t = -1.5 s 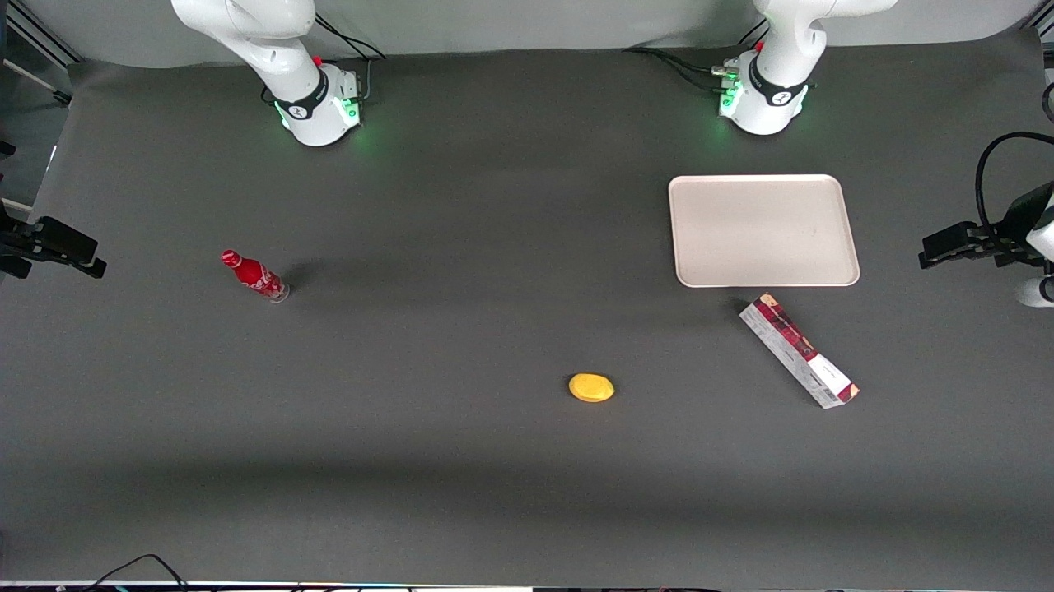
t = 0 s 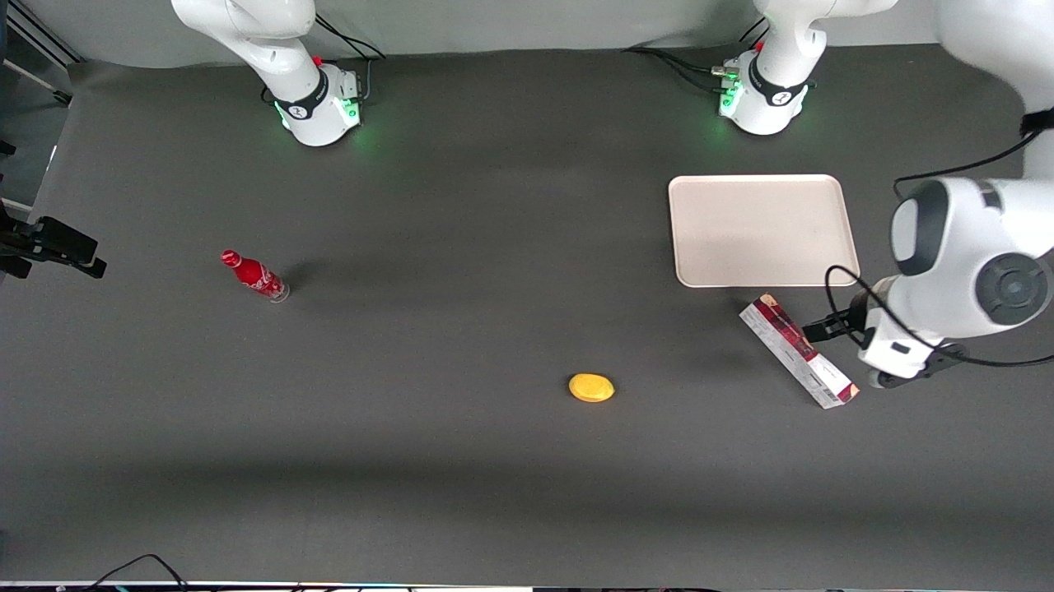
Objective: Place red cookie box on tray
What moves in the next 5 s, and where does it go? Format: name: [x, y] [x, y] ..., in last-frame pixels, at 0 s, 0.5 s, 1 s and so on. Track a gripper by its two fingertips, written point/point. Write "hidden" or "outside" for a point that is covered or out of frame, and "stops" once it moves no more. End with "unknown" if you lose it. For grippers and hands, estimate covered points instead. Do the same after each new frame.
red cookie box: [799, 352] [799, 352] [814, 339] [856, 303] [898, 268] [908, 223] [885, 188] [865, 203] [846, 217] [841, 220] [838, 222]
right gripper: [845, 339]/[819, 360] [826, 344]/[804, 360] [829, 335]/[811, 347] [871, 301]/[852, 309] [913, 267]/[893, 272] [922, 223]/[902, 226] [898, 188]/[879, 190] [877, 203]/[858, 205] [864, 218]/[845, 219] [927, 224]/[900, 226] [970, 229]/[937, 230]

